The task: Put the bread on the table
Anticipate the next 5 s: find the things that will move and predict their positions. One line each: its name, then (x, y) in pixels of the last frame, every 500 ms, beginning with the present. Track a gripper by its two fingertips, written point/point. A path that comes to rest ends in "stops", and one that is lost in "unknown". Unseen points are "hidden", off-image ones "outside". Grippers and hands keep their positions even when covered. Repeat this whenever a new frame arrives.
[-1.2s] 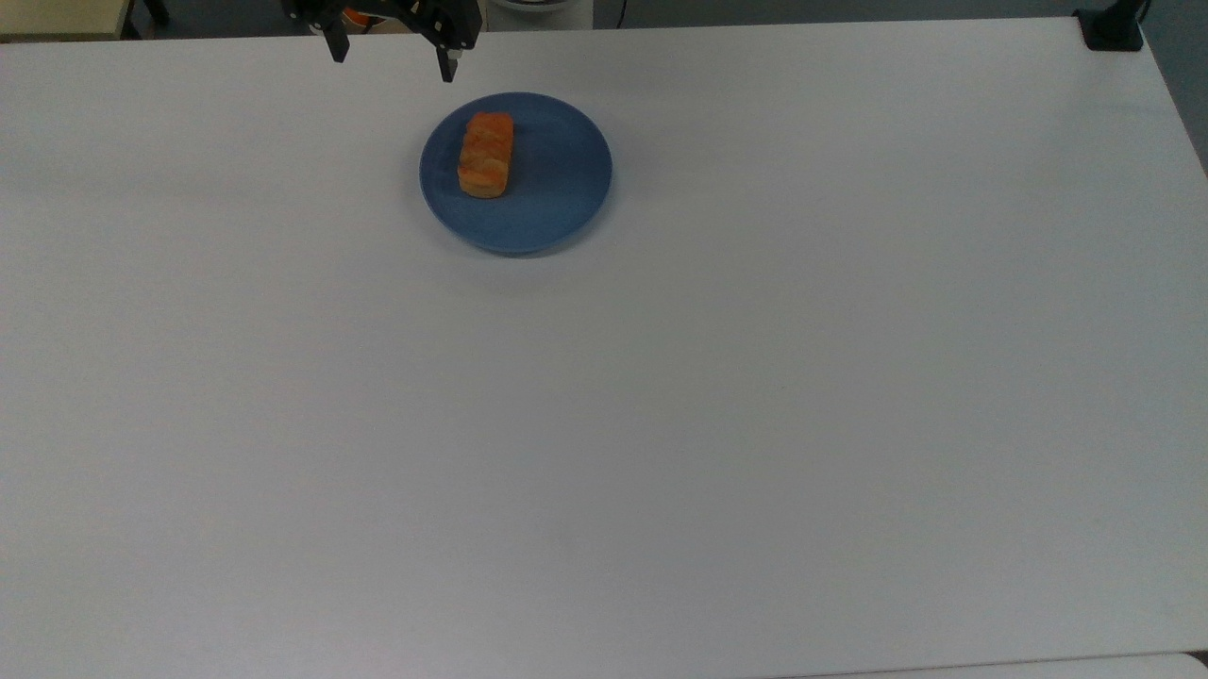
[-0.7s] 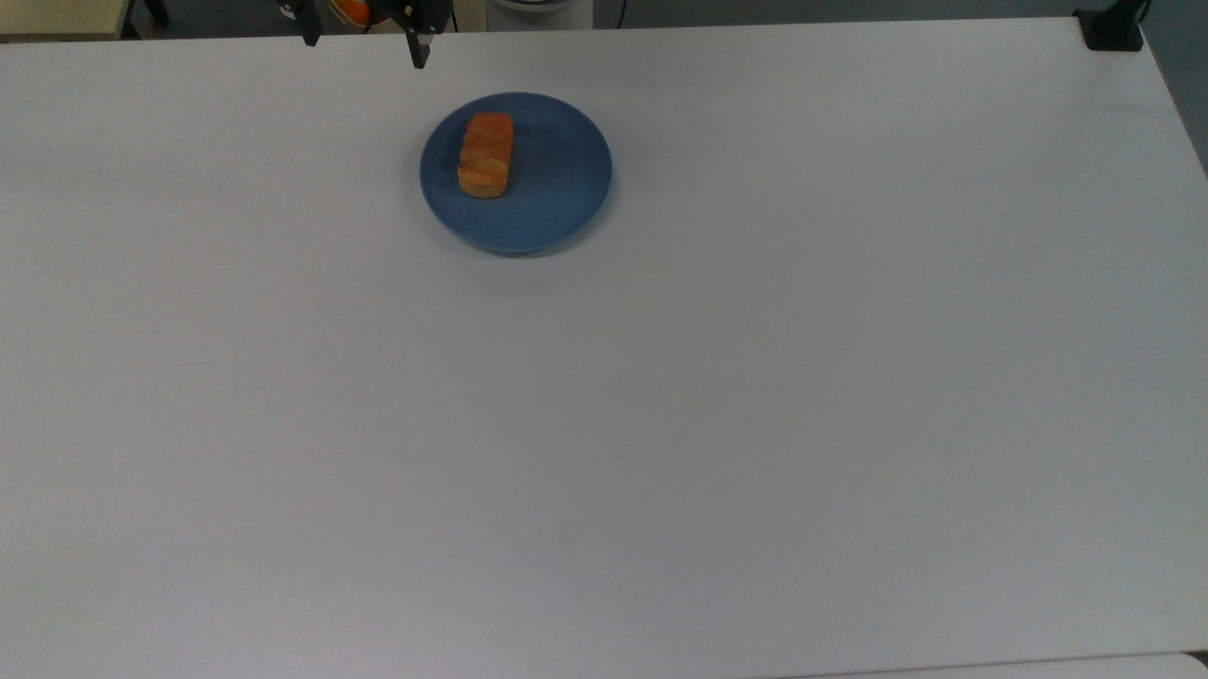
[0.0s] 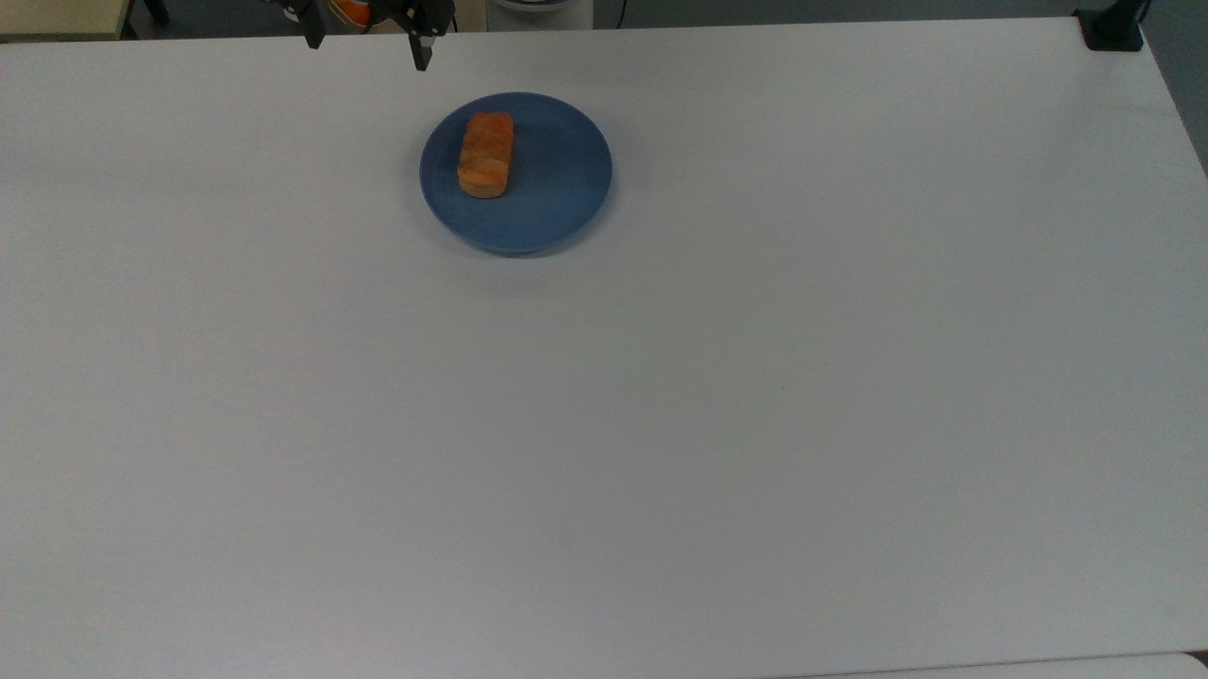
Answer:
golden brown bread loaf: (485, 155) (485, 155) (485, 155) (485, 155) (488, 155) (493, 155) (494, 153) (527, 140) (661, 118) (824, 100) (874, 122)
gripper: (324, 43)/(420, 65) (359, 49)/(449, 67) (416, 102)/(496, 114) (441, 132)/(516, 141) (461, 154)/(529, 162) (477, 161)/(519, 165) (481, 159)/(512, 162) (475, 143)/(509, 146) (650, 130)/(685, 131) (805, 106)/(840, 104) (858, 135)/(892, 135)

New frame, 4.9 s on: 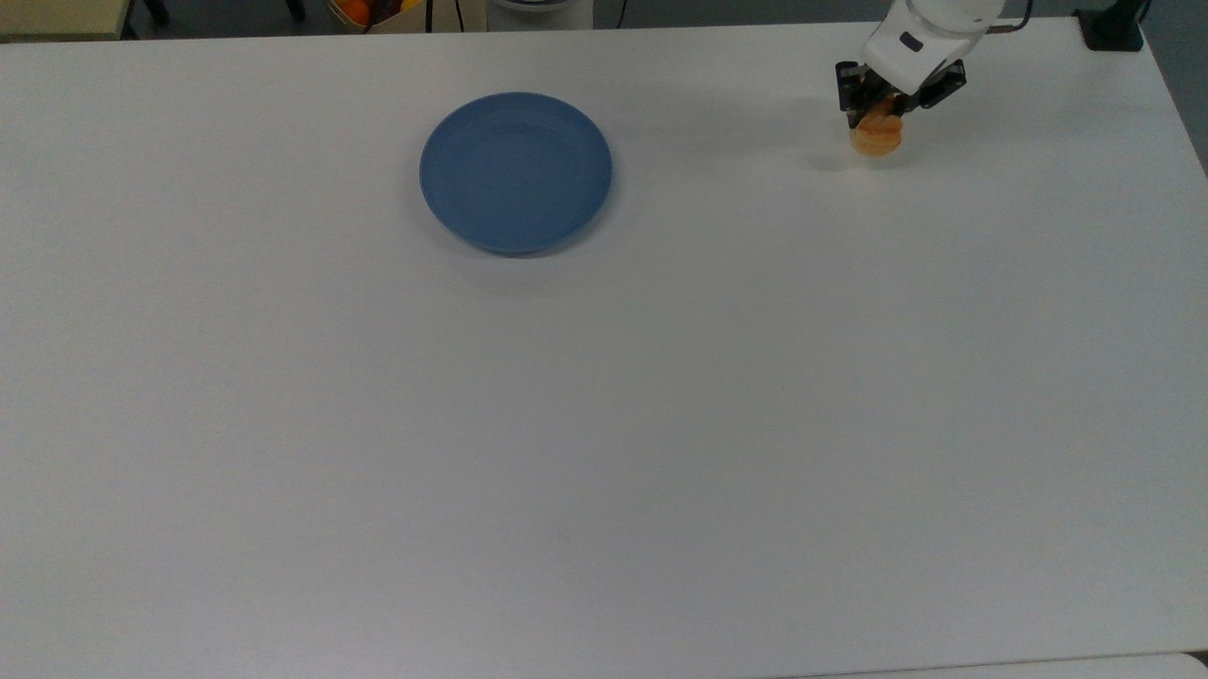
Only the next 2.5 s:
golden brown bread loaf: (874, 115) (875, 142) stops
gripper: (856, 127)/(889, 127) (855, 151)/(891, 152) (840, 150)/(909, 152) (826, 145)/(900, 150) (705, 114)/(795, 119) (432, 105)/(528, 117)

